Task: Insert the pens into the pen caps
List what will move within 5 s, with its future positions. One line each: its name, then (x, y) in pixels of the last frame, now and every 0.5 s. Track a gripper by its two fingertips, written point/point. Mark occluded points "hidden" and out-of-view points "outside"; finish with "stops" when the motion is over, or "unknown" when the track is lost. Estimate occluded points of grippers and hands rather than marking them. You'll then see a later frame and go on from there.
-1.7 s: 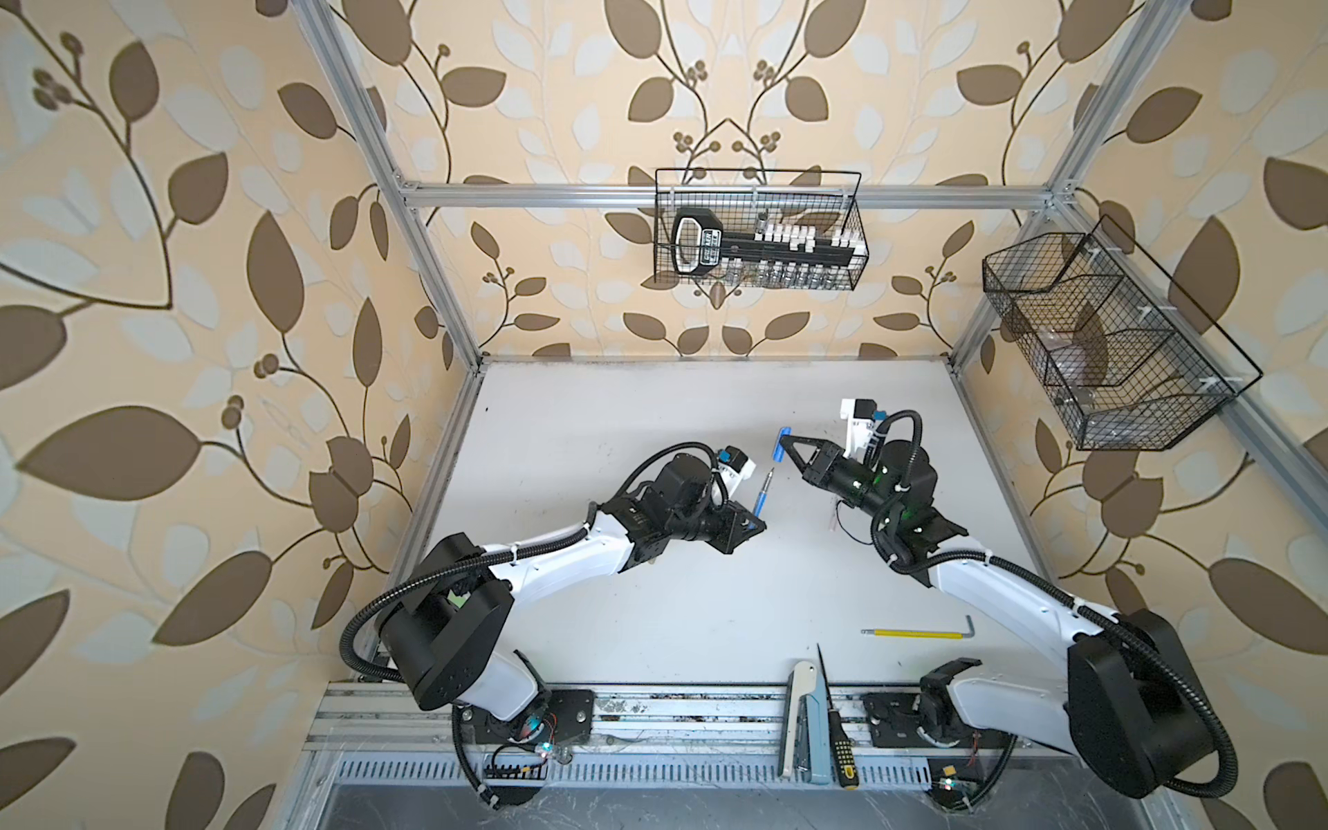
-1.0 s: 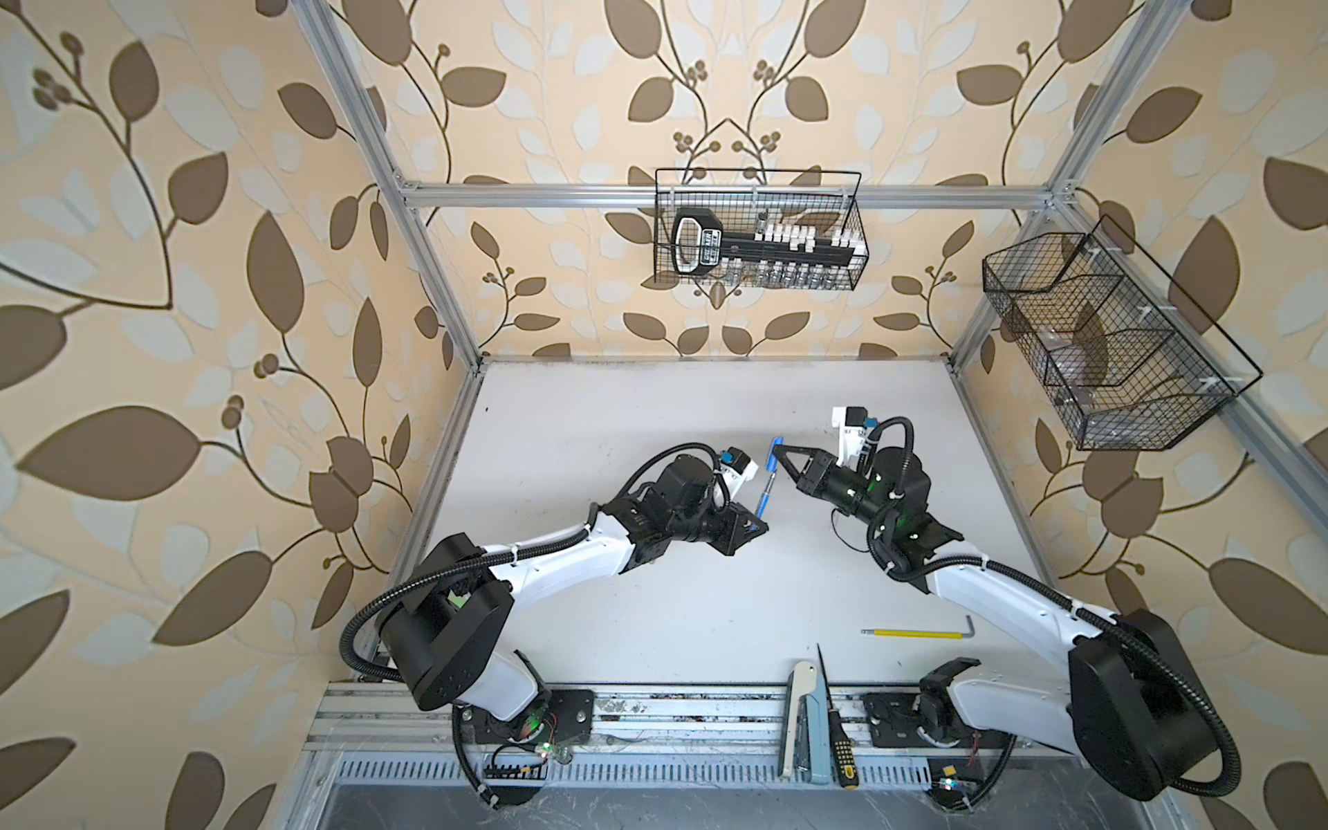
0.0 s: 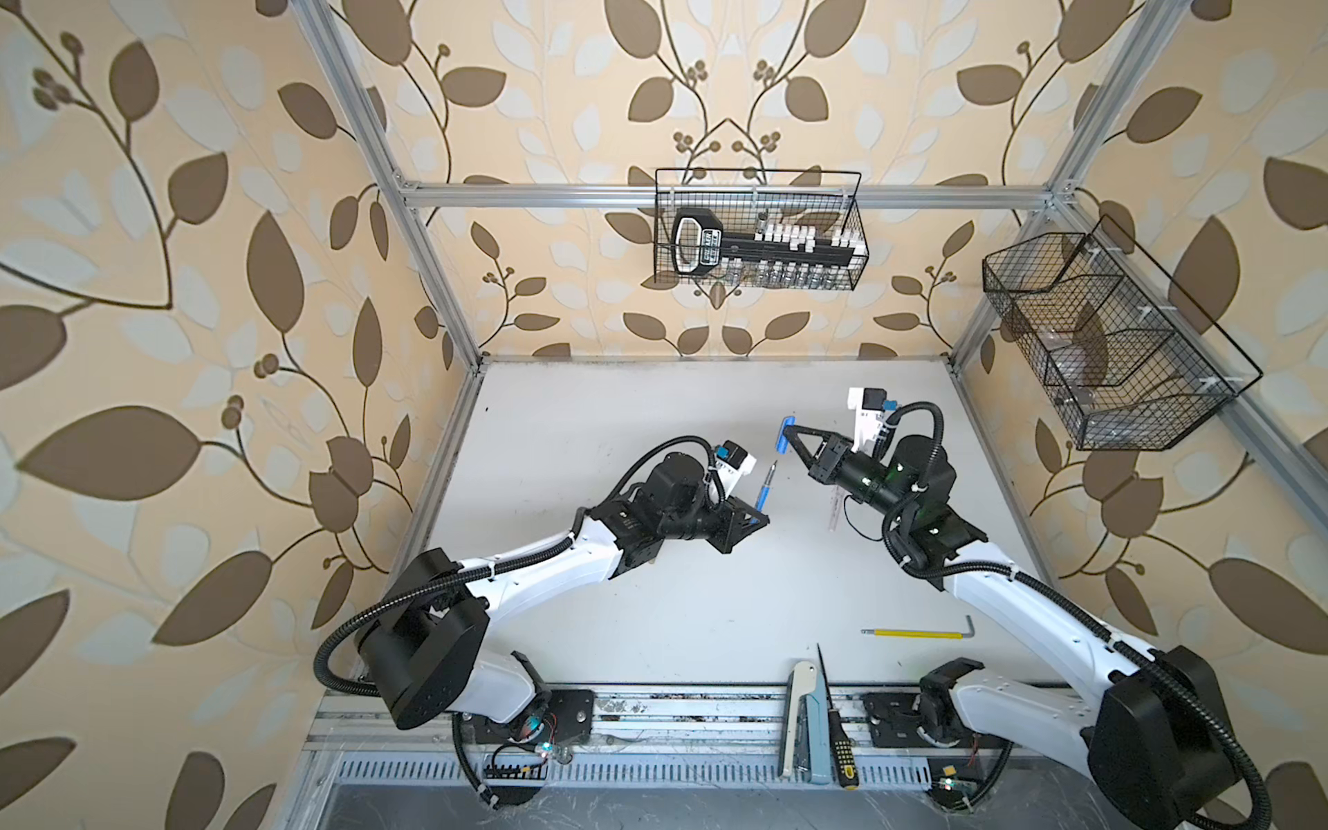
blue pen: (768, 488) (768, 488) (768, 488) (769, 487) (771, 486) (773, 477) (774, 470) (774, 468) (774, 467) (774, 467) (780, 456)
left gripper: (770, 521)/(757, 508) (770, 521)/(757, 508) (770, 521)/(757, 508) (771, 520)/(758, 508) (773, 519)/(761, 507) (776, 509)/(764, 498) (778, 500)/(766, 491) (778, 497)/(766, 489) (778, 496)/(766, 488) (780, 496)/(766, 488) (784, 488)/(772, 477)

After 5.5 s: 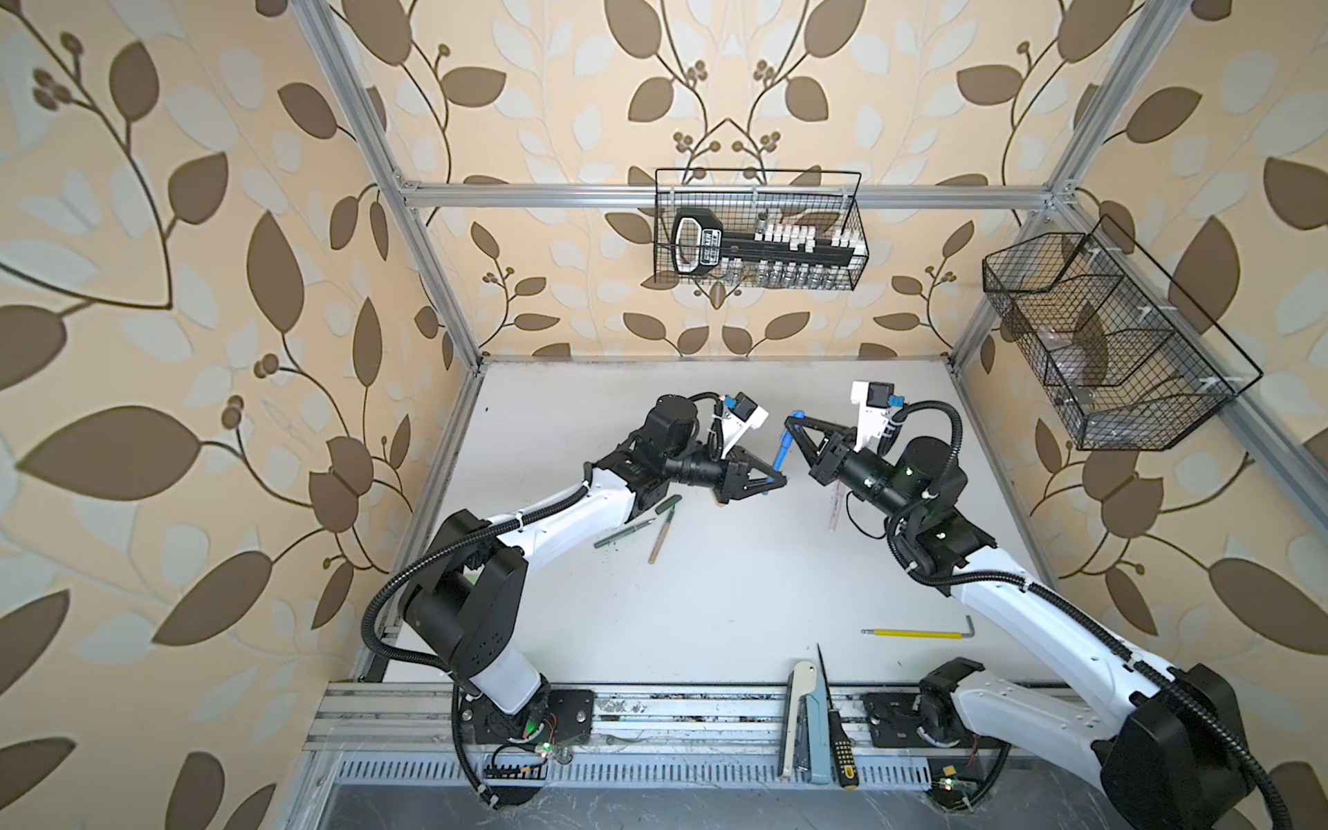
blue pen: (782, 450) (768, 474) (777, 486) (794, 507) (810, 509) (813, 508) (813, 508) (813, 508) hidden hidden (813, 508)
blue pen cap: (793, 427) (779, 443) (784, 452) (795, 479) (805, 484) hidden hidden hidden hidden hidden (807, 483)
tan pen: (662, 535) (662, 535) (662, 535) hidden hidden hidden hidden (685, 542) (717, 552) (737, 558) hidden
left gripper: (786, 481)/(776, 469) (767, 459)/(758, 449) (739, 465)/(733, 456) (698, 526)/(691, 514) (682, 548)/(678, 534) (681, 549)/(673, 537) (681, 548)/(669, 540) (693, 545)/(679, 540) (721, 555)/(711, 545) (749, 567)/(739, 556) (764, 577)/(751, 569)
right gripper: (784, 423)/(797, 417) (772, 437)/(783, 428) (778, 446)/(788, 435) (789, 471)/(801, 466) (801, 476)/(811, 471) (791, 474)/(800, 468) (777, 472)/(784, 465) (756, 486)/(762, 478) (758, 510)/(764, 502) (783, 525)/(790, 516) (816, 527)/(824, 516)

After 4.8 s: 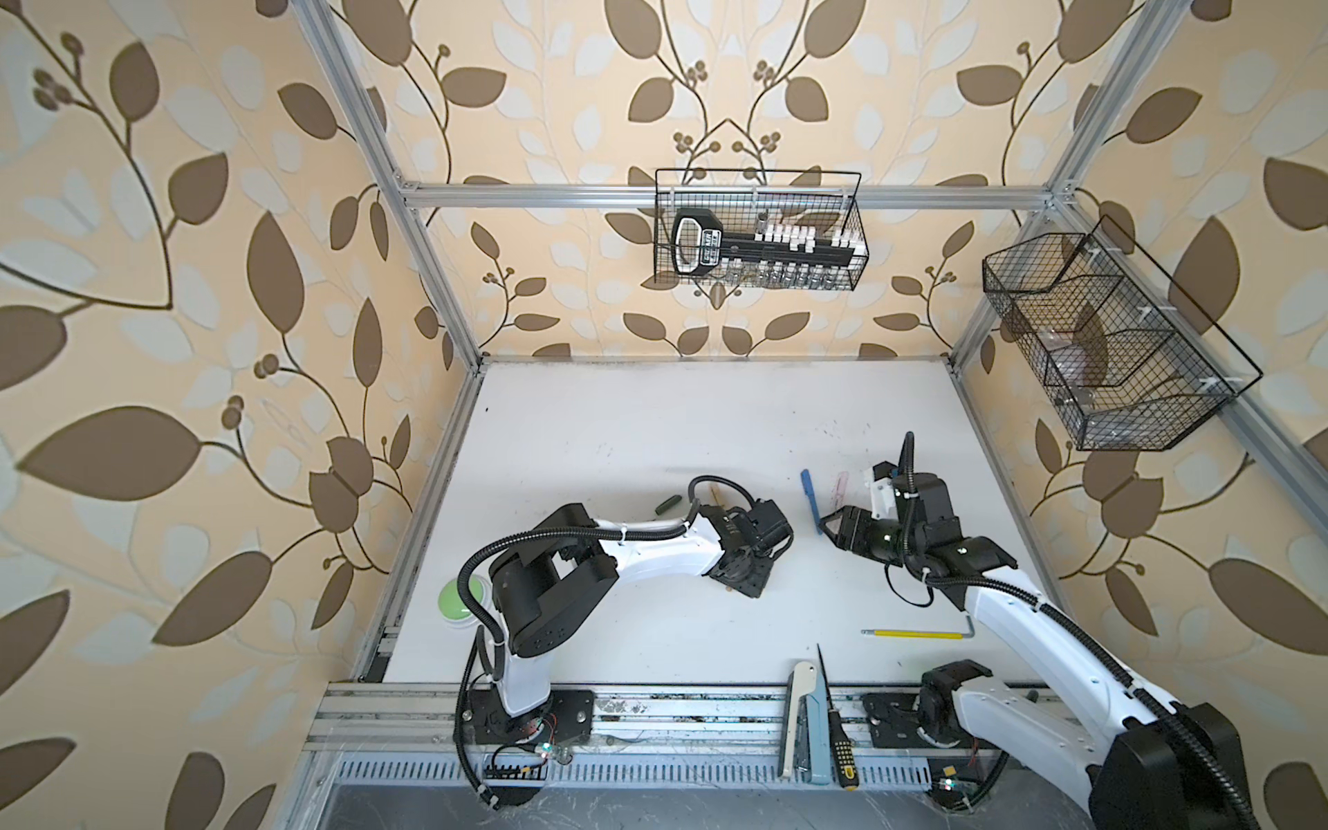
tan pen: hidden hidden hidden hidden (748, 553) (749, 550) (758, 540) (754, 537) (749, 529) (745, 521) (696, 502)
left gripper: (764, 577)/(751, 569) (764, 577)/(751, 569) (759, 572)/(747, 564) (754, 564)/(743, 557) (755, 562)/(745, 555) (759, 562)/(749, 552) (754, 544)/(745, 532) (768, 547)/(754, 533) (762, 547)/(747, 534) (755, 546)/(741, 535) (707, 533)/(692, 525)
right gripper: (818, 525)/(826, 515) (813, 529)/(822, 519) (792, 536)/(800, 526) (764, 540)/(772, 532) (750, 530)/(758, 522) (747, 525)/(755, 519) (752, 514)/(760, 507) (747, 511)/(756, 504) (748, 501)/(756, 495) (749, 492)/(757, 486) (725, 476)/(737, 475)

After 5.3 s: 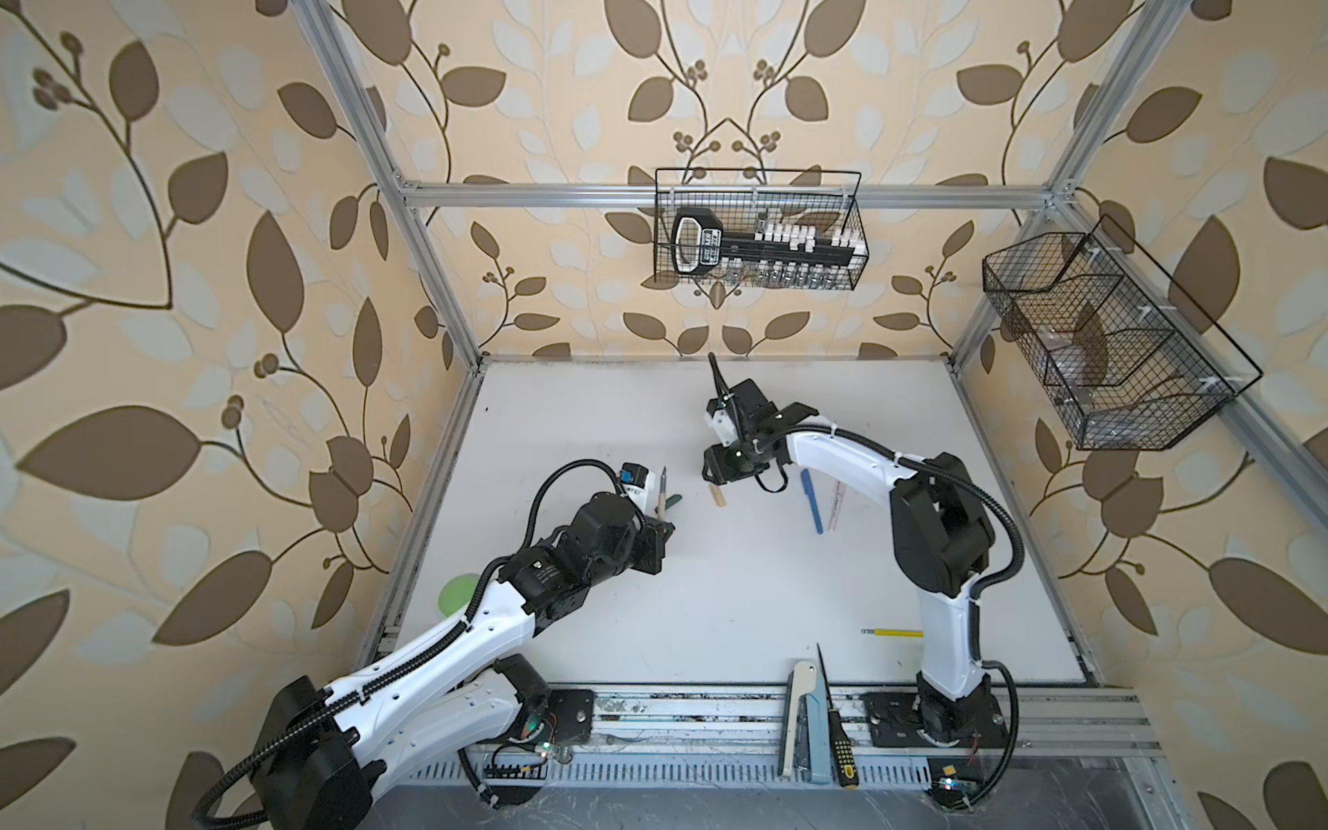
tan pen: (662, 496) (660, 504) (660, 504) (669, 504) (702, 510) (738, 499) (751, 508) stops
tan pen cap: (718, 494) (718, 494) (718, 494) (720, 494) (762, 469) (776, 464) (776, 451) stops
left gripper: (674, 527)/(658, 521) (672, 535)/(656, 527) (672, 535)/(656, 527) (679, 535)/(664, 527) (710, 539)/(695, 528) (744, 528)/(729, 517) (755, 539)/(741, 527) stops
right gripper: (703, 477)/(718, 481) (708, 494)/(724, 492) (708, 494)/(724, 492) (711, 497)/(724, 494) (756, 473)/(767, 465) (770, 466)/(780, 460) (767, 453)/(778, 444) stops

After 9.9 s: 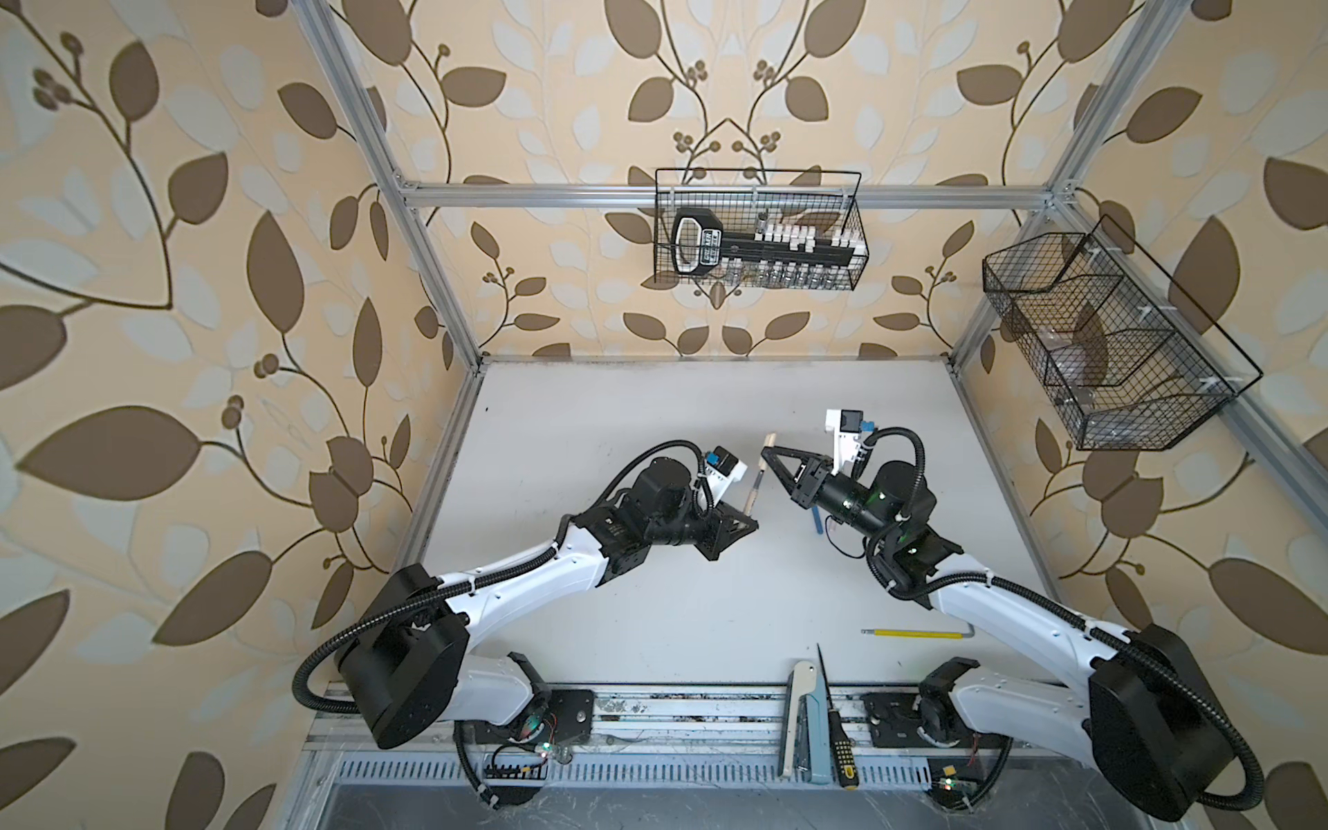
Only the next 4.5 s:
tan pen: (753, 492) (755, 490) (760, 480) (764, 473) (766, 470) (768, 469) (768, 469) (766, 465) (759, 455) (755, 448)
left gripper: (759, 525)/(745, 515) (761, 523)/(747, 513) (766, 510)/(754, 499) (770, 502)/(757, 492) (772, 499)/(758, 490) (772, 498)/(759, 490) (772, 498)/(759, 490) (770, 493)/(758, 485) (762, 480)/(749, 472) (756, 472)/(745, 463)
right gripper: (759, 452)/(770, 446) (759, 452)/(770, 446) (764, 454)/(775, 448) (766, 453)/(777, 446) (766, 445)/(781, 435) (768, 432)/(786, 419) (763, 432)/(778, 422) (761, 428)/(773, 420) (759, 421)/(770, 411) (756, 416)/(767, 407)

